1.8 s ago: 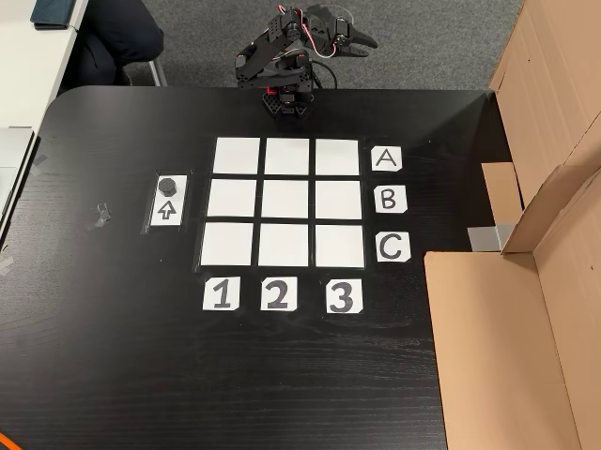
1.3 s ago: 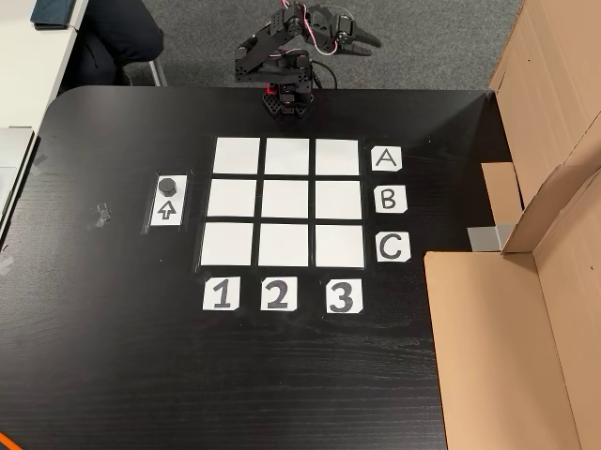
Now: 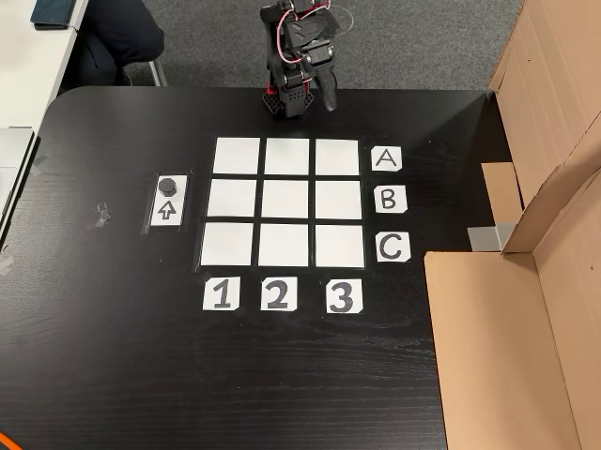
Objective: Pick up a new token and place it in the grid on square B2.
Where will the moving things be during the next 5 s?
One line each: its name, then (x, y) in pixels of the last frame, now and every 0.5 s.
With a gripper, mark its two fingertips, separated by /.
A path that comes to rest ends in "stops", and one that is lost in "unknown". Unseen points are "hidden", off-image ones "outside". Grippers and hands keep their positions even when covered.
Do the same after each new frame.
gripper: (337, 113)/(339, 111) (270, 136)/(264, 137) (222, 159)/(209, 163) (193, 172)/(172, 178) (185, 175)/(163, 183) (187, 171)/(165, 180) (175, 175)/(152, 182) (172, 178)/(149, 184) (173, 182)/(150, 189) (174, 185)/(152, 192) (174, 187)/(151, 194)

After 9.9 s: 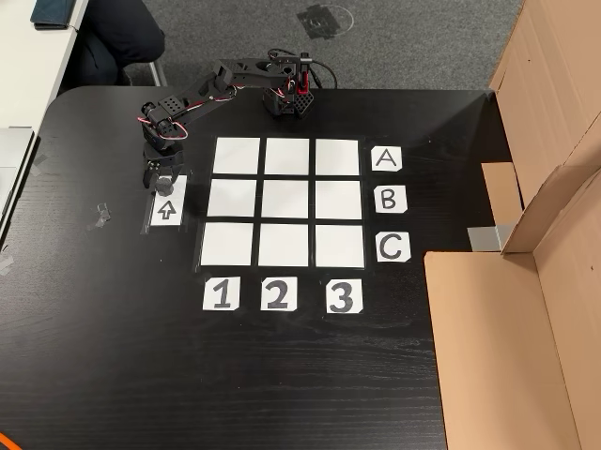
black cylindrical token: (164, 186) (165, 186) (163, 184) (180, 186) (243, 198) (281, 202) (285, 200) stops
gripper: (169, 188)/(148, 192) (171, 191)/(150, 196) (172, 193)/(158, 196) (172, 188)/(156, 190) (256, 206)/(246, 215) (293, 206)/(287, 217) (292, 200)/(286, 211) (291, 198)/(285, 209) (288, 195)/(274, 219) (296, 189)/(281, 214) (360, 126)/(367, 139)

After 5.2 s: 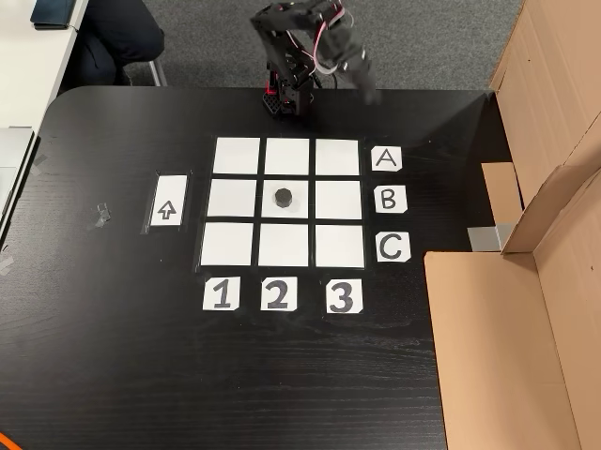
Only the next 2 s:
gripper: (376, 100)/(389, 103) (374, 17)/(382, 7) (363, 15)/(369, 9) (364, 23)/(364, 23) (365, 31)/(365, 31)

